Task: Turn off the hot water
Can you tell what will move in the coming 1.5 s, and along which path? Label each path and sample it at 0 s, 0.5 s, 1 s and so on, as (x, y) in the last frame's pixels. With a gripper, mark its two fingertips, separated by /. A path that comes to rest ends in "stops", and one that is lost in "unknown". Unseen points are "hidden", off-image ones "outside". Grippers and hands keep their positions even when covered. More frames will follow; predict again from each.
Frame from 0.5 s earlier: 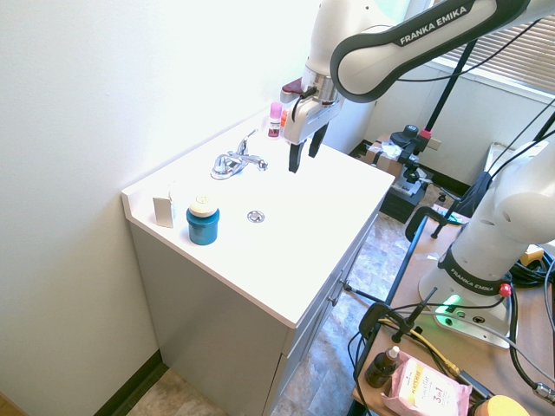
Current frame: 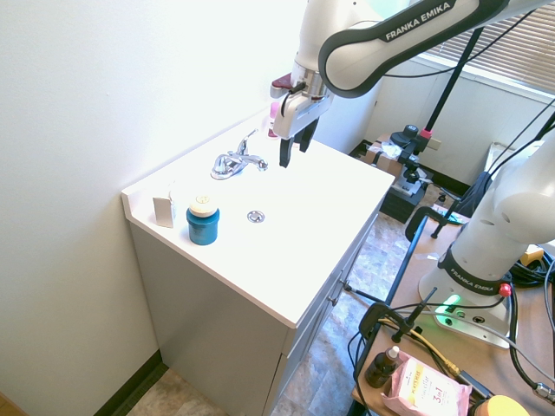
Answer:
robot gripper: (284, 166)/(303, 152) (268, 150)/(289, 133) (243, 158)/(265, 139) (231, 165)/(252, 146)

